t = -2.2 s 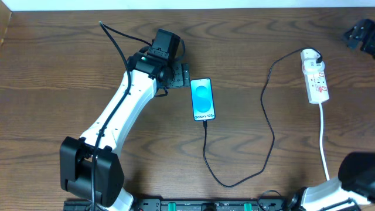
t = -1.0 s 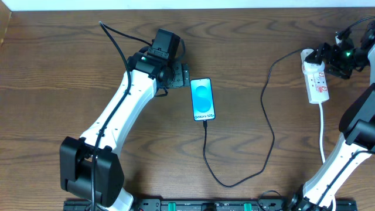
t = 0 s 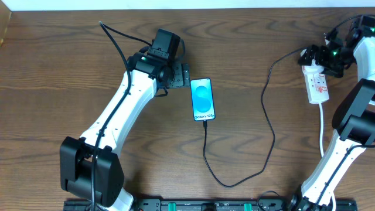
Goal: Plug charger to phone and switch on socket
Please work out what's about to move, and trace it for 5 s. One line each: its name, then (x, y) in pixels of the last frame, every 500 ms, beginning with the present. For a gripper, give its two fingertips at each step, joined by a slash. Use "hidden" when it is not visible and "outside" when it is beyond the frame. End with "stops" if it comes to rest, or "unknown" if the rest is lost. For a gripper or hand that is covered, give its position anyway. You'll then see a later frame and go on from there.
robot's left gripper: (160, 80)/(186, 78) (160, 80)/(186, 78) (160, 80)/(186, 78) (160, 80)/(186, 78) (160, 80)/(186, 78) (159, 82)/(185, 80) (142, 102)/(169, 100) (129, 122)/(155, 119) (109, 124)/(134, 117) (95, 124)/(121, 116) (104, 120)/(134, 120)
robot's right gripper: (295, 63)/(316, 72) (296, 64)/(317, 73) (322, 52)/(348, 65) (333, 43)/(361, 57) stops

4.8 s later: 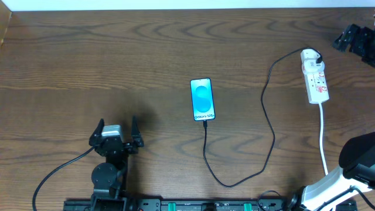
robot's right gripper: (333, 43)/(361, 57) (333, 43)/(361, 57) (333, 43)/(361, 57) (333, 43)/(361, 57) (333, 43)/(361, 57) (333, 43)/(361, 57) (354, 24)/outside (296, 30)/(331, 27) (282, 86)/(315, 82) (278, 114)/(310, 112) (285, 117)/(319, 117)

